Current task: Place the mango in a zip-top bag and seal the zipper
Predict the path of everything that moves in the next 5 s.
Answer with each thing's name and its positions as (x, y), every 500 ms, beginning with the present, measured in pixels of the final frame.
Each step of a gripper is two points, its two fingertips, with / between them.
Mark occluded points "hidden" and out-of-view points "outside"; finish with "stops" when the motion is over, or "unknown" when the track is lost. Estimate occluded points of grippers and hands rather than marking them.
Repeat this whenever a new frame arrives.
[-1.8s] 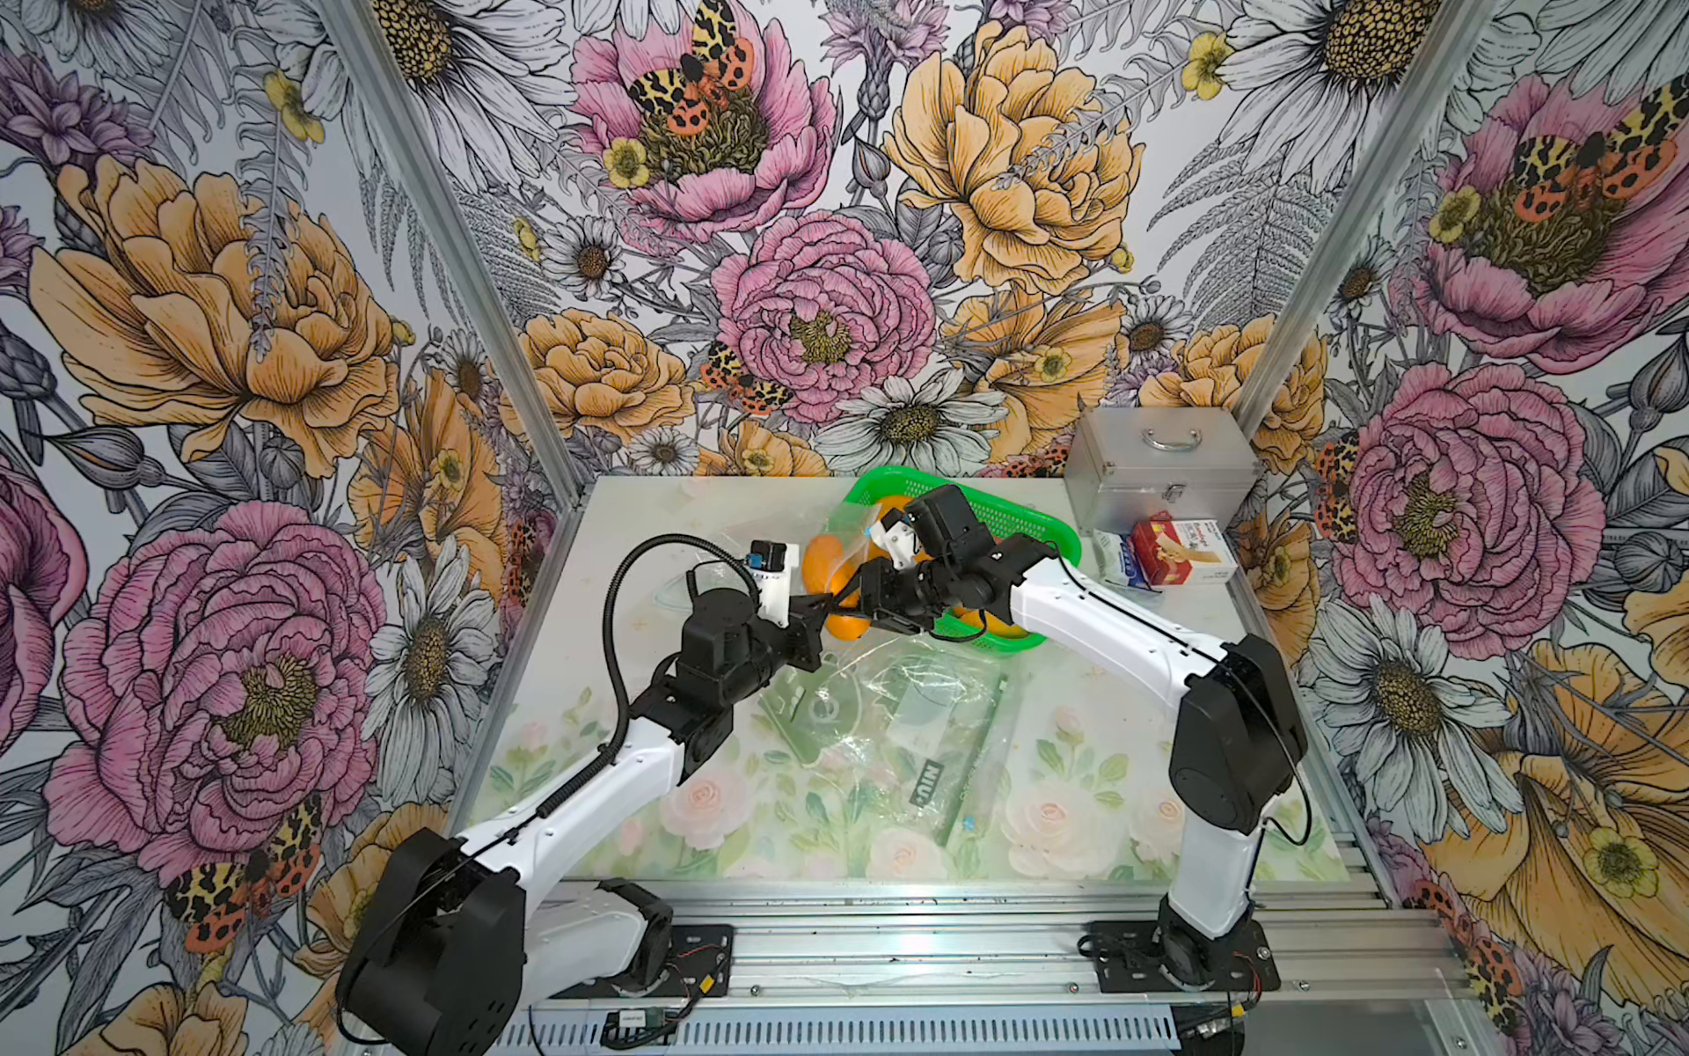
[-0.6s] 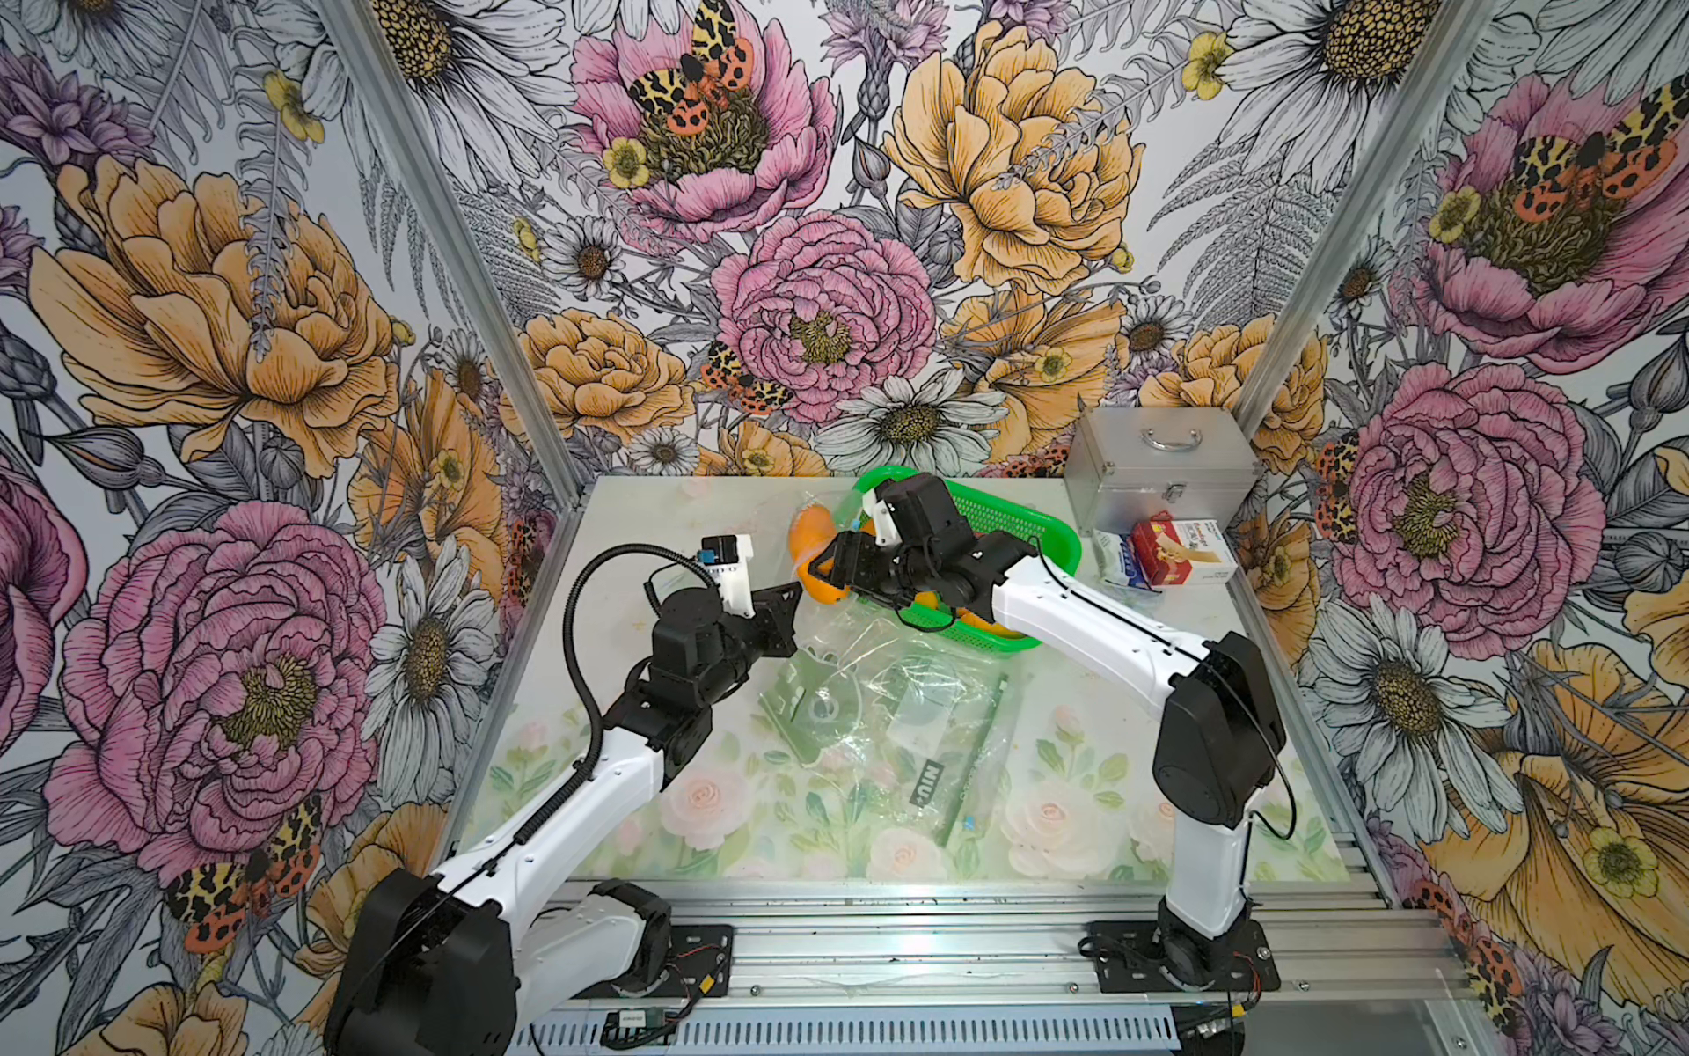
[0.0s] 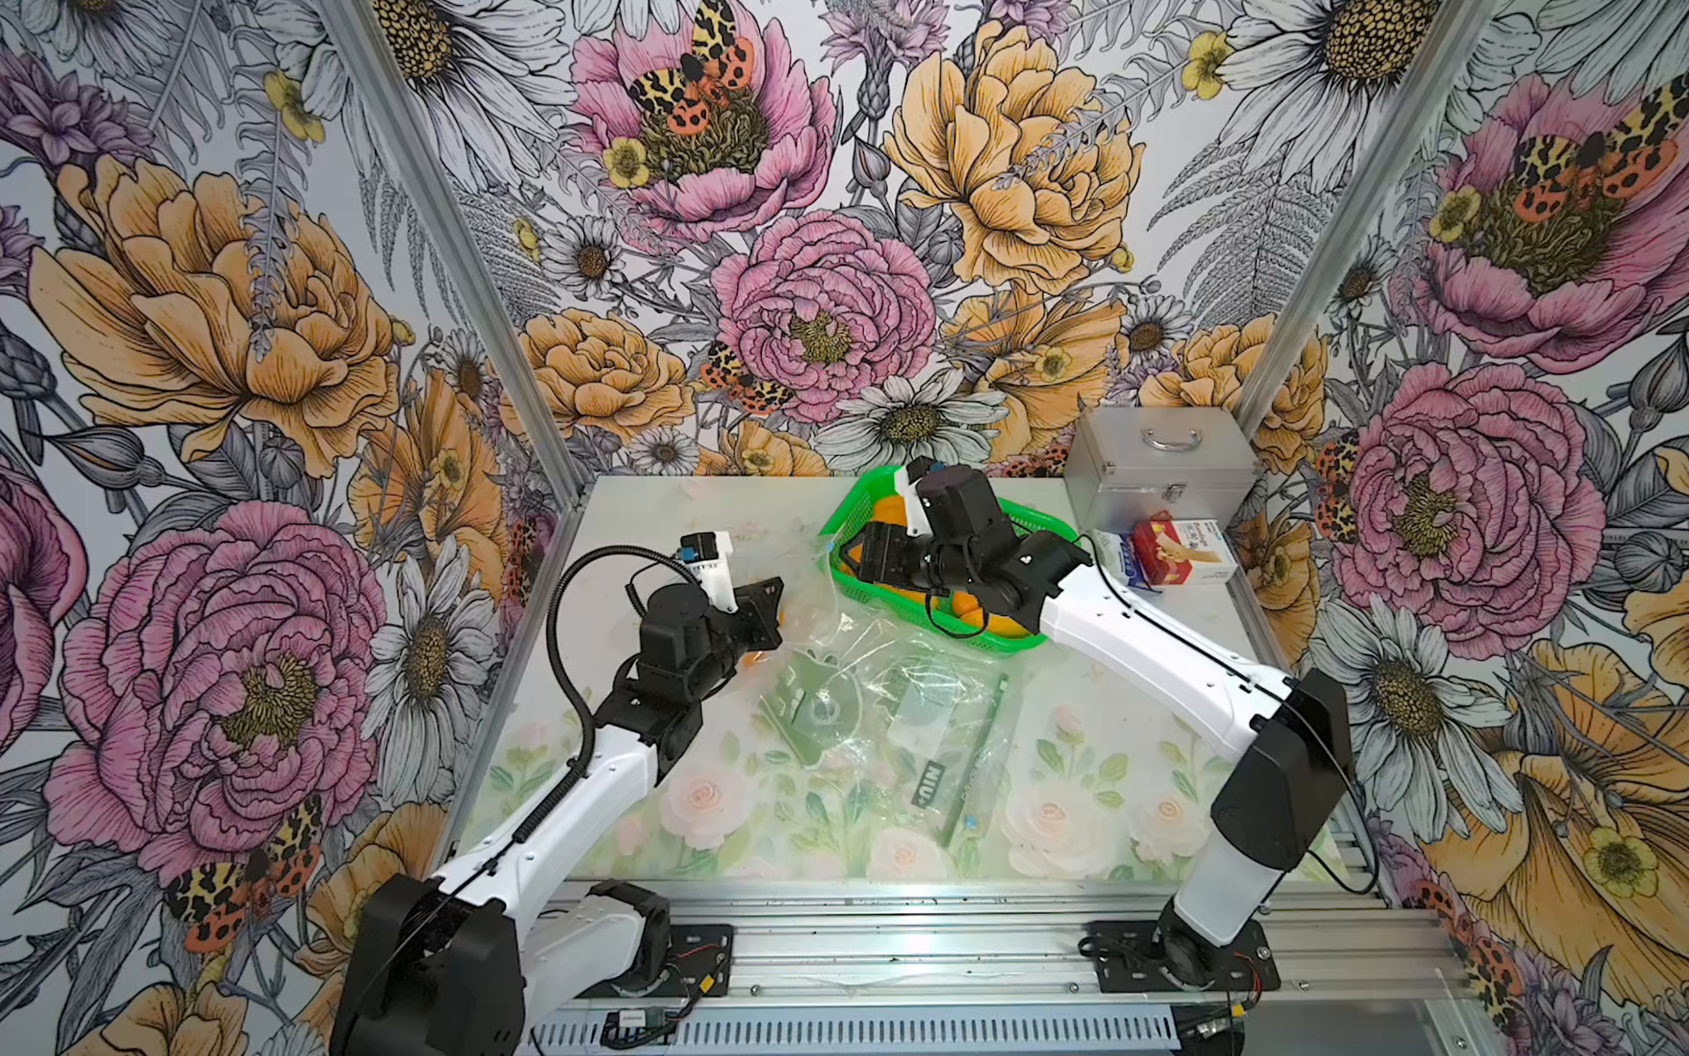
clear zip-top bag with white label: (781, 602) (781, 602) (781, 602) (781, 602) (781, 602) (781, 602) (777, 605) (766, 610) (755, 611) (742, 614) (736, 615)
orange mango: (884, 549) (884, 549) (884, 549) (884, 549) (884, 549) (888, 545) (870, 544) (826, 544) (805, 540) (792, 550) (781, 554)
robot's left gripper: (780, 583)/(780, 583) (775, 581)/(775, 581) (775, 581)/(776, 581) (776, 582)/(776, 582) (777, 583)/(777, 583) (779, 584)/(779, 583) (778, 568)/(779, 568) (775, 571)/(775, 571) (765, 557)/(765, 557) (749, 536)/(750, 536) (747, 536)/(747, 536)
robot's right gripper: (842, 551)/(884, 560) (881, 515)/(934, 530) (871, 510)/(919, 530) (860, 523)/(899, 543) (869, 525)/(883, 533) (887, 512)/(909, 521) (854, 544)/(877, 547) (816, 519)/(840, 516) (796, 534)/(819, 527) (772, 555)/(802, 542) (763, 558)/(798, 540)

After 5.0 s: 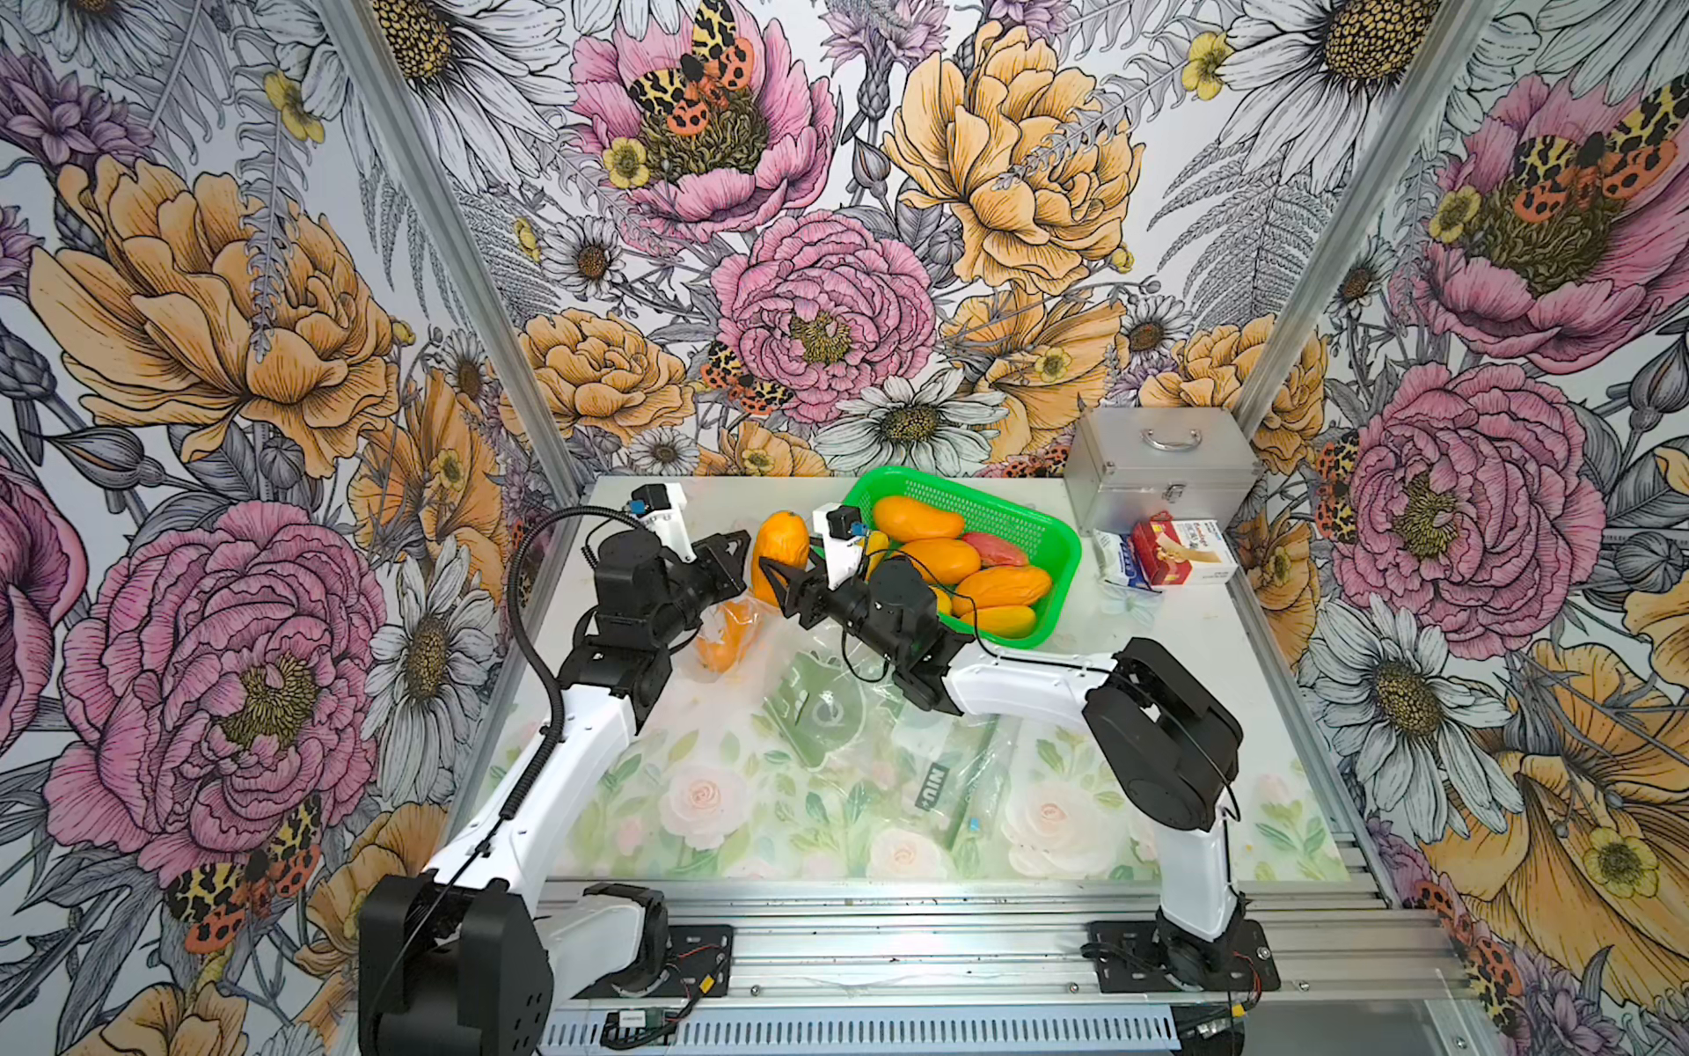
orange mango: (781, 554) (776, 546) (771, 541) (773, 552) (774, 561) (763, 577) (751, 600) (765, 624) stops
robot's right gripper: (763, 558)/(798, 540) (769, 544)/(790, 533) (757, 543)/(796, 522) (763, 536)/(820, 507) (797, 536)/(845, 532) (770, 576)/(803, 576) (807, 560)/(807, 560) (850, 533)/(897, 527) (929, 548)/(984, 530) (928, 565)/(975, 537) (932, 584)/(973, 554)

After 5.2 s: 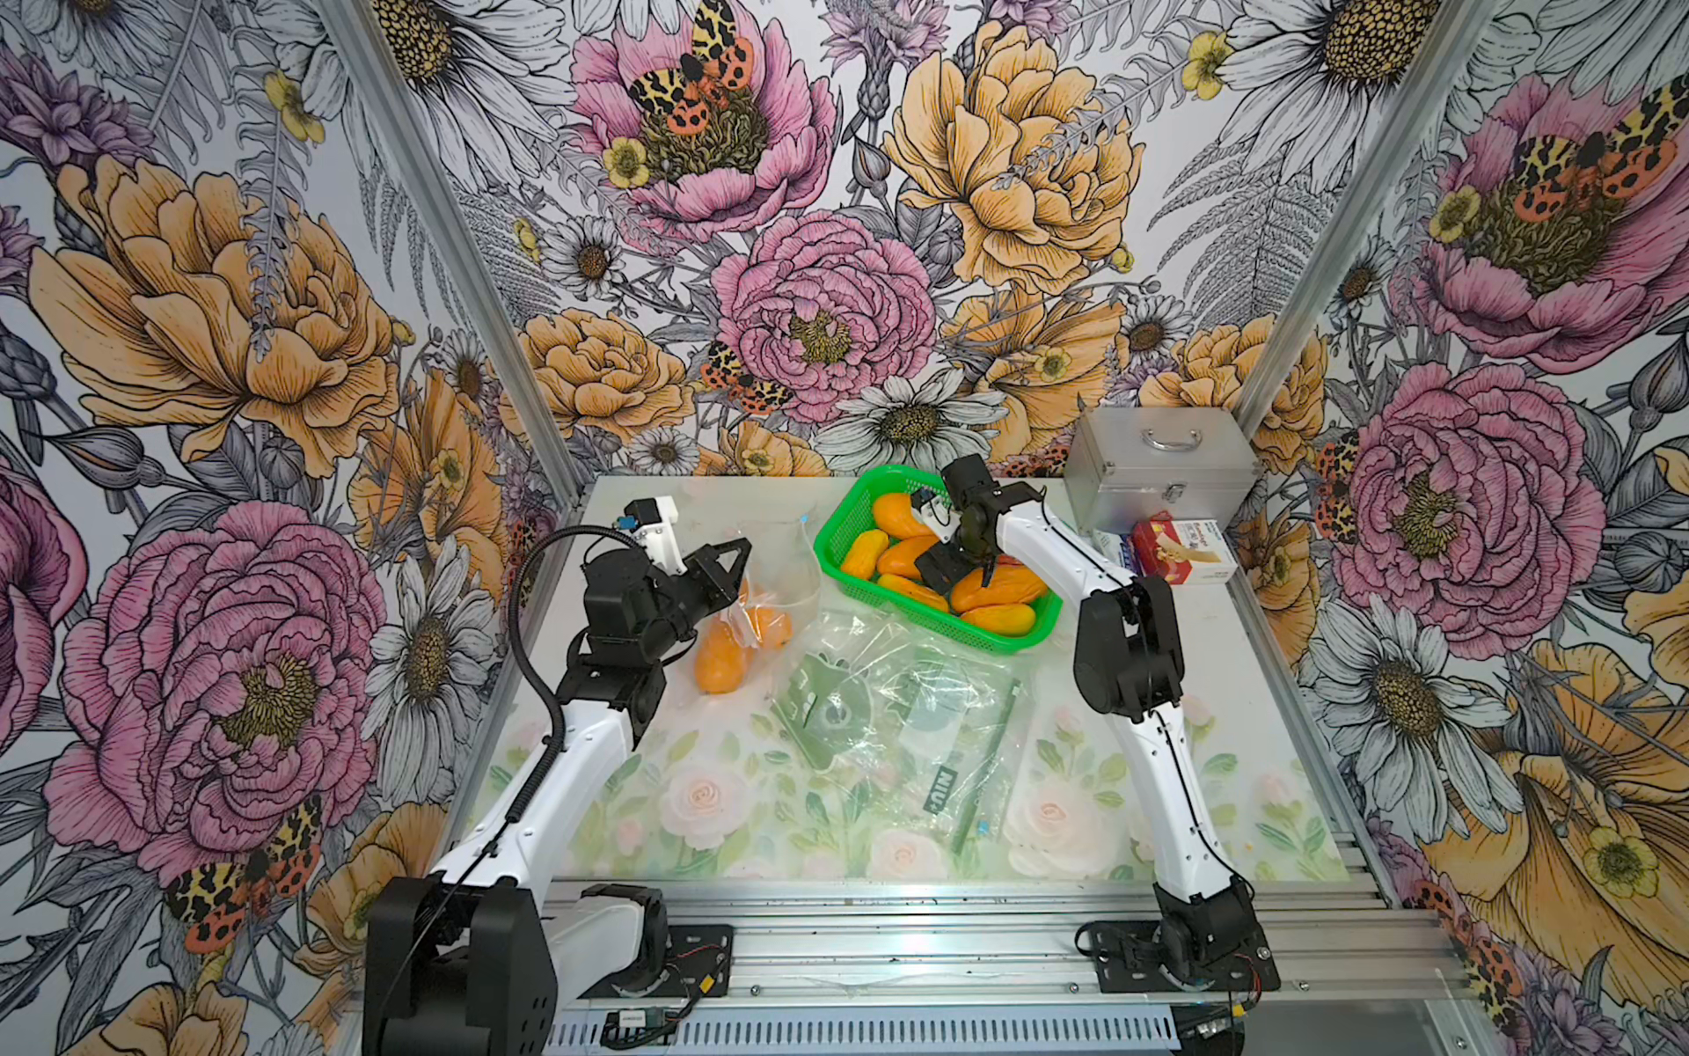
clear zip-top bag with white label: (749, 607) (750, 608) (751, 609) (753, 612) (757, 625) (761, 642) (771, 630) (773, 620) (777, 618) (784, 618) (786, 605)
orange mango: (721, 657) (721, 657) (721, 657) (719, 658) (717, 664) (727, 673) hidden hidden hidden (763, 655) (773, 653)
orange mango: (763, 626) (763, 626) (763, 626) (763, 628) (761, 643) (761, 658) (786, 625) (792, 603) (796, 610) (806, 627) (808, 624)
orange mango: (924, 560) (920, 550) (916, 541) (909, 538) (882, 573) (854, 632) (844, 628) (822, 611) (801, 605) (783, 607) (774, 591)
robot's left gripper: (749, 544)/(749, 544) (749, 543)/(749, 543) (749, 543)/(749, 543) (765, 546)/(765, 546) (793, 566)/(793, 566) (815, 595)/(816, 595) (828, 621)/(828, 621) (828, 616)/(828, 616) (809, 597)/(809, 597) (804, 587)/(804, 587) (798, 584)/(798, 584)
robot's right gripper: (929, 581)/(970, 550) (941, 568)/(954, 559) (946, 549)/(966, 534) (938, 568)/(964, 553) (909, 620)/(938, 606) (885, 675)/(912, 661) (861, 663)/(888, 650) (839, 650)/(867, 638) (818, 644)/(867, 625) (856, 620)/(888, 617) (835, 636)/(844, 637)

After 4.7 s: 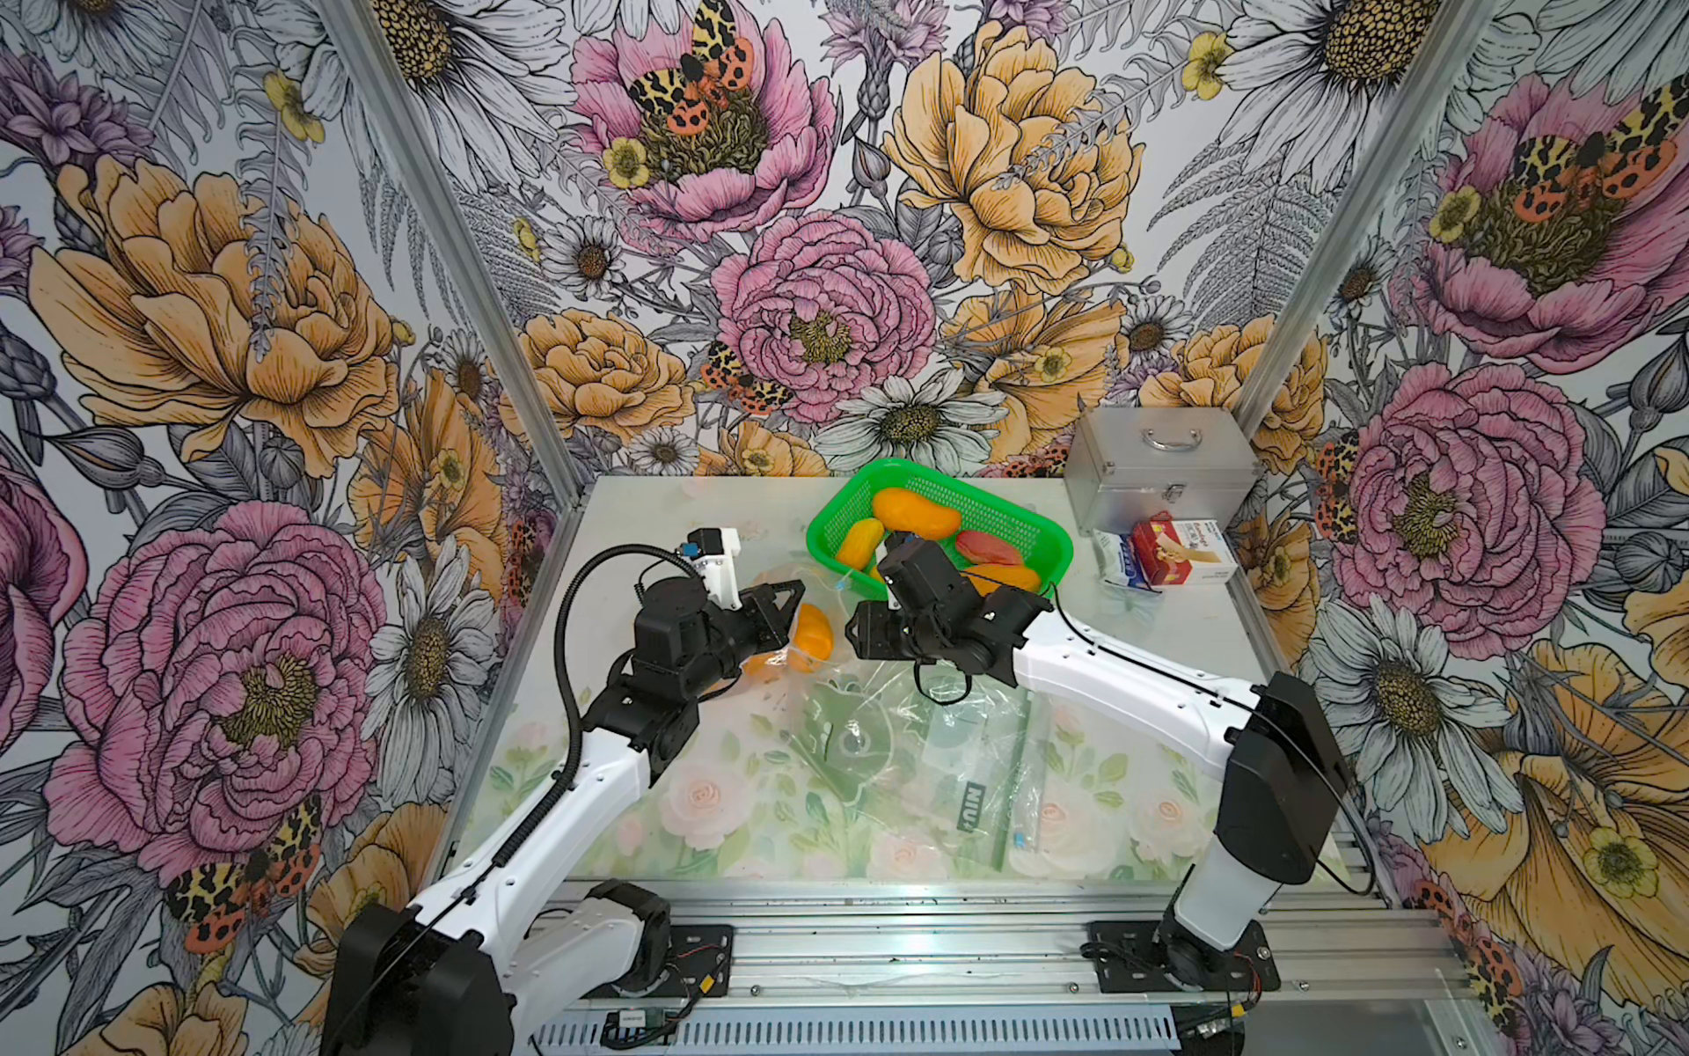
clear zip-top bag with white label: (786, 618) (786, 597) (786, 565) (786, 566) (864, 604) (915, 667) (911, 697) (911, 705) (913, 707) (911, 694) (908, 676)
orange mango: (763, 655) (780, 652) (797, 643) (795, 651) (875, 682) (942, 737) (940, 750) (940, 752) (942, 749) (934, 742) (918, 726)
orange mango: (810, 634) (806, 617) (804, 597) (803, 604) (883, 627) (892, 672) (887, 695) (887, 702) (889, 705) (889, 702) (868, 678)
orange mango: (776, 607) (773, 581) (771, 553) (773, 557) (854, 572) (902, 638) (894, 663) stops
robot's left gripper: (801, 586)/(801, 586) (791, 580)/(791, 580) (741, 504)/(742, 504) (742, 481)/(755, 482) (731, 479)/(746, 487) (732, 499)/(761, 513) (806, 555)/(824, 592) (863, 557)/(865, 609) (890, 585)/(878, 636) (867, 592)/(866, 602) (869, 563)/(869, 564)
robot's right gripper: (847, 632)/(879, 632) (823, 618)/(823, 618) (772, 485)/(772, 485) (783, 476)/(783, 476) (860, 510)/(860, 510) (908, 589)/(908, 589) (896, 627)/(896, 627) (891, 636)/(891, 636) (893, 638)/(893, 638) (904, 637)/(904, 636) (926, 603)/(927, 600)

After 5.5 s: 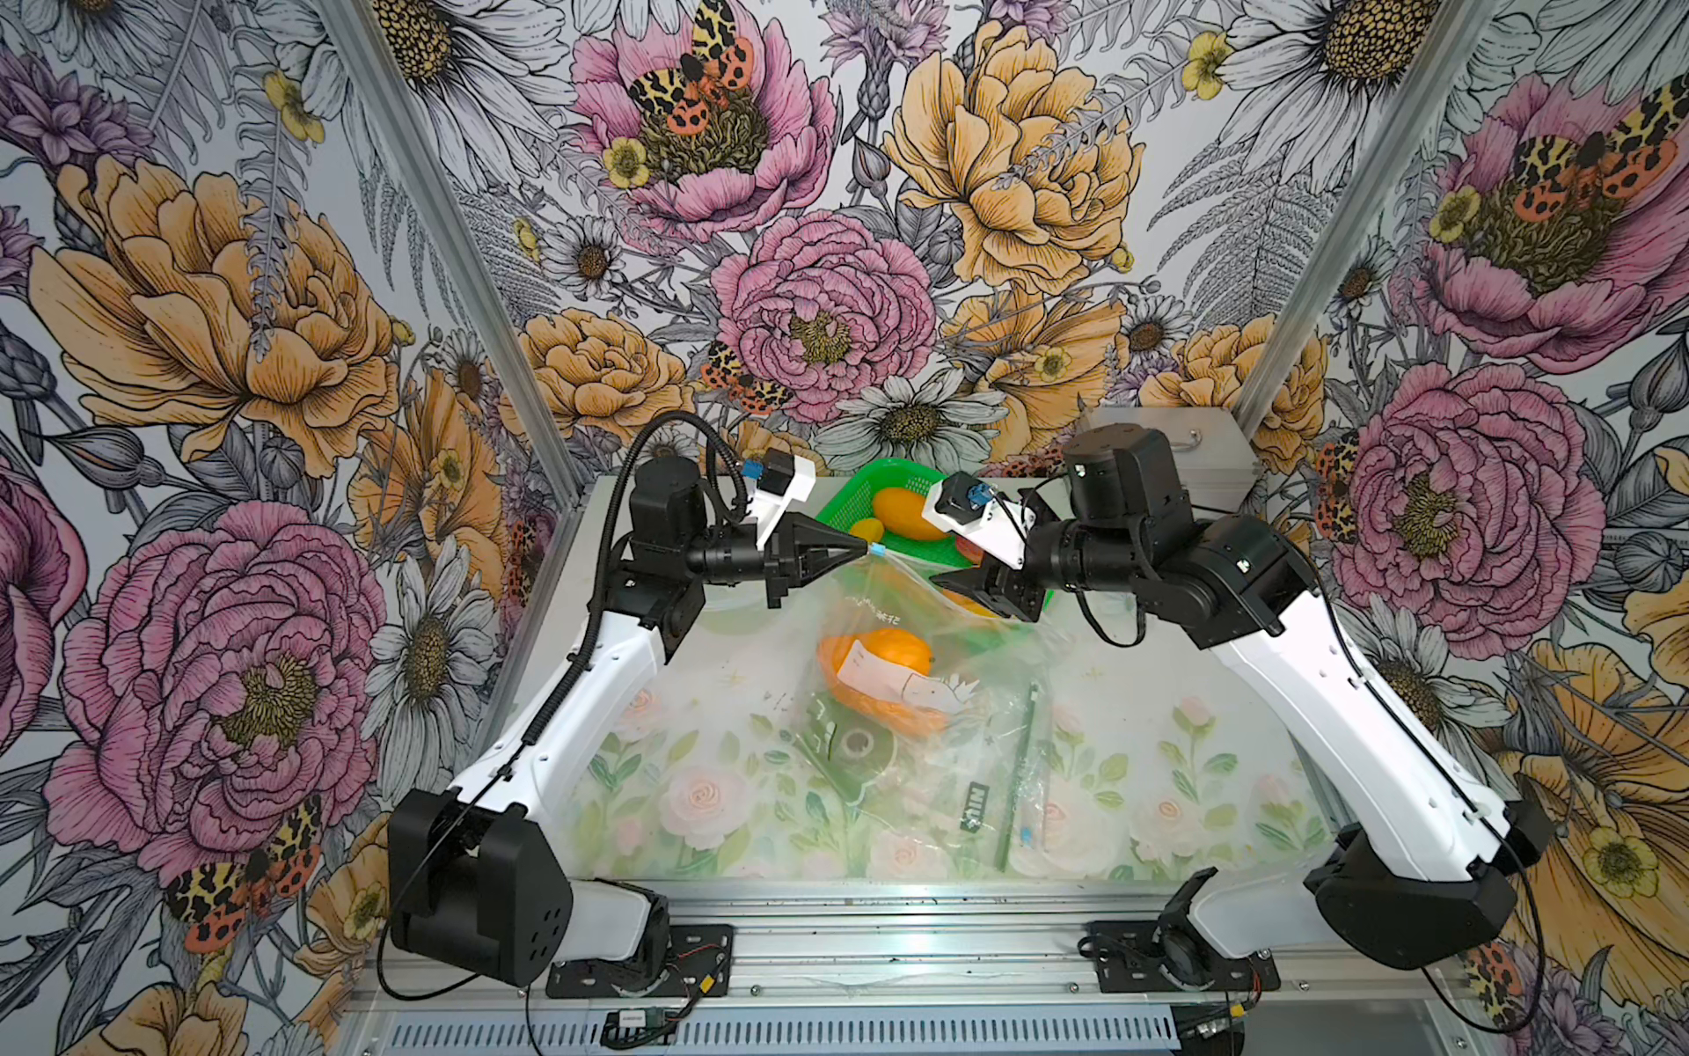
clear zip-top bag with white label: (900, 660) (900, 660) (898, 660) (896, 660) (895, 660) (882, 647) (870, 635) (860, 624) (847, 615) (839, 607) (911, 634)
orange mango: (895, 705) (884, 710) (882, 710) (880, 708) (879, 708) (871, 700) (865, 692) (856, 686) (844, 681) (834, 673) (895, 702)
orange mango: (855, 668) (847, 681) (845, 681) (843, 681) (842, 681) (832, 674) (825, 665) (815, 658) (802, 652) (792, 647) (860, 678)
orange mango: (892, 655) (889, 665) (889, 665) (888, 664) (887, 663) (875, 651) (867, 641) (857, 634) (844, 628) (834, 623) (903, 644)
robot's left gripper: (866, 547)/(866, 547) (861, 567)/(862, 567) (860, 567)/(860, 567) (855, 568)/(855, 568) (852, 564)/(853, 564) (821, 545)/(821, 546) (804, 532)/(804, 532) (772, 513)/(772, 513) (756, 507)/(756, 507) (735, 500)/(735, 500) (632, 462)/(632, 462)
robot's right gripper: (933, 579)/(947, 534) (875, 567)/(883, 526) (862, 573)/(867, 542) (861, 578)/(864, 555) (862, 570)/(863, 567) (858, 560)/(859, 556) (879, 555)/(880, 551) (922, 549)/(923, 546) (931, 549)/(933, 546) (940, 547)/(941, 544) (997, 560)/(999, 557)

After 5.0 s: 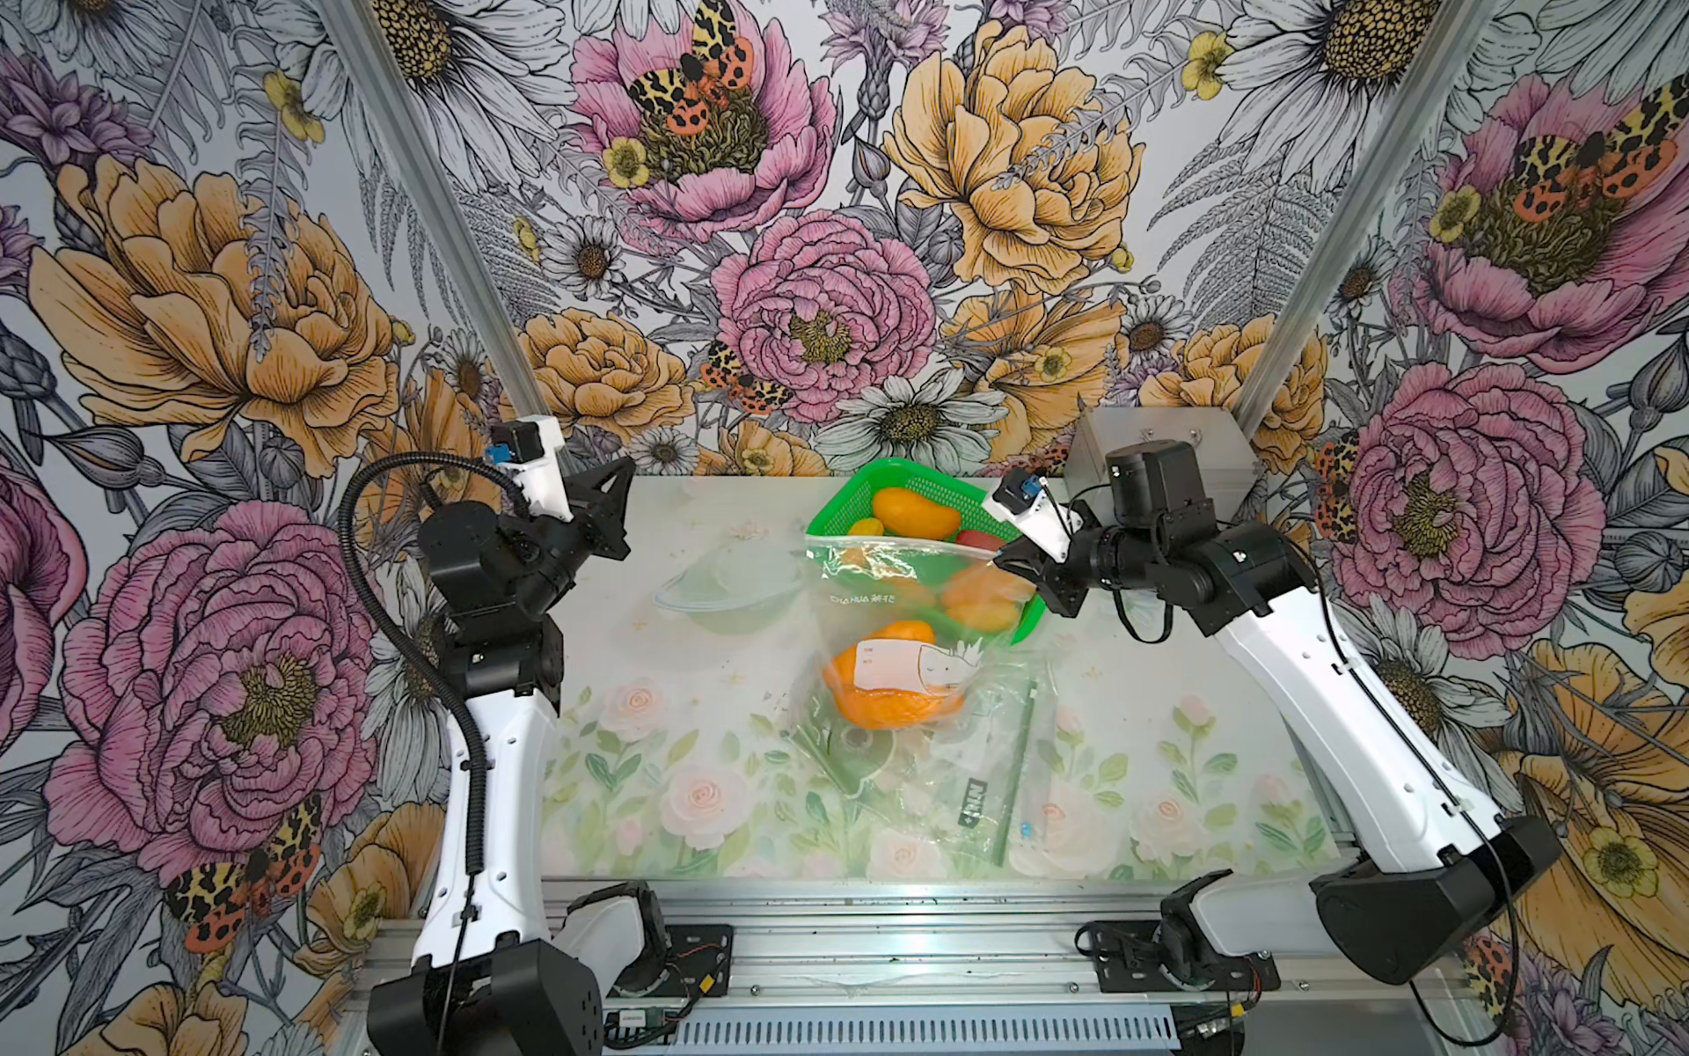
clear zip-top bag with white label: (911, 634) (905, 647) (905, 649) (905, 647) (905, 647) (904, 647) (903, 647) (903, 647) (900, 646) (887, 635) (860, 600)
orange mango: (895, 702) (892, 713) (892, 713) (892, 713) (892, 713) (891, 713) (890, 713) (889, 713) (889, 711) (882, 700) (857, 675)
orange mango: (860, 678) (855, 686) (855, 686) (855, 686) (855, 686) (854, 686) (853, 686) (852, 686) (852, 685) (844, 676) (818, 653)
orange mango: (903, 644) (897, 652) (897, 652) (897, 652) (897, 650) (897, 649) (896, 648) (895, 647) (894, 645) (883, 634) (848, 611)
robot's left gripper: (632, 462)/(632, 462) (769, 496)/(812, 538) (889, 523)/(920, 578) (908, 552)/(915, 568) (913, 565)/(914, 566) (912, 565)/(912, 566) (910, 565)/(911, 566) (908, 564)/(908, 565) (903, 559)/(903, 560) (875, 542)/(875, 543) (837, 524)/(838, 525)
robot's right gripper: (997, 560)/(999, 557) (984, 570)/(985, 567) (973, 576)/(974, 573) (967, 579)/(968, 576) (971, 580)/(976, 568) (964, 580)/(972, 560) (962, 569)/(966, 557) (959, 572)/(966, 555) (957, 567)/(959, 563) (960, 560)/(962, 555) (973, 572)/(990, 540)

